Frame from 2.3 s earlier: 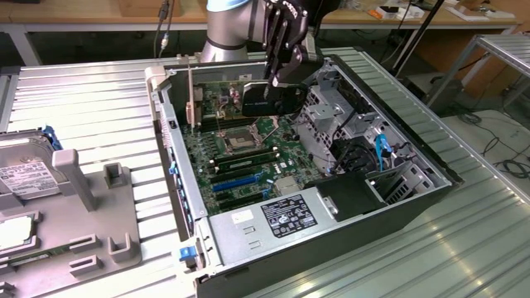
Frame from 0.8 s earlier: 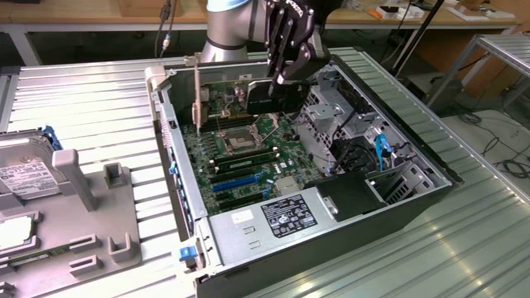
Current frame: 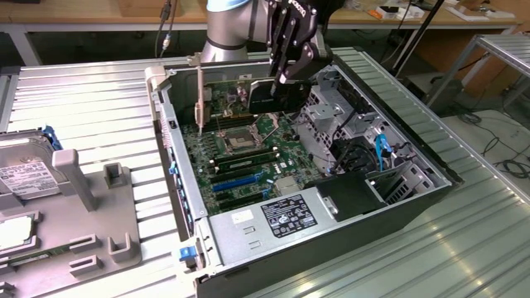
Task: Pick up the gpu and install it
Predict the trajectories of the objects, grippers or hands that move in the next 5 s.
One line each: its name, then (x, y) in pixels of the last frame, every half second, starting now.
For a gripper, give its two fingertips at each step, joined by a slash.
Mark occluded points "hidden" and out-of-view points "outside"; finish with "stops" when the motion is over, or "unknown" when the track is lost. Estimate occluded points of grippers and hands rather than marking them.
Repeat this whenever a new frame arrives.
graphics card with black fan: (255, 98) (255, 98) (255, 98) (255, 99) (254, 101) (254, 104) (253, 106) (253, 108) (252, 110) (252, 113) (251, 115)
gripper: (273, 84)/(277, 91) (273, 84)/(277, 91) (273, 84)/(277, 91) (272, 86)/(276, 93) (271, 89)/(275, 97) (271, 92)/(275, 100) (270, 93)/(275, 101) (270, 93)/(274, 101) (270, 94)/(274, 102) (269, 99)/(273, 107) (269, 100)/(273, 108)

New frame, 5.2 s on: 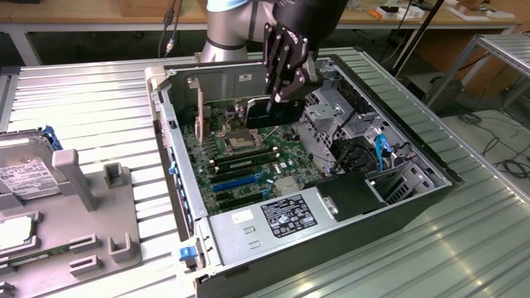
graphics card with black fan: (251, 116) (250, 119) (248, 123) (248, 127) (247, 131) (246, 135) (245, 138) (245, 140) (245, 142) stops
gripper: (269, 101)/(273, 108) (268, 103)/(272, 111) (267, 107)/(271, 115) (266, 111)/(270, 119) (265, 116)/(269, 123) (264, 119)/(268, 127) (264, 122)/(267, 130) (263, 124)/(267, 132) (263, 126)/(266, 133) (263, 126)/(266, 134) (262, 130)/(265, 138)

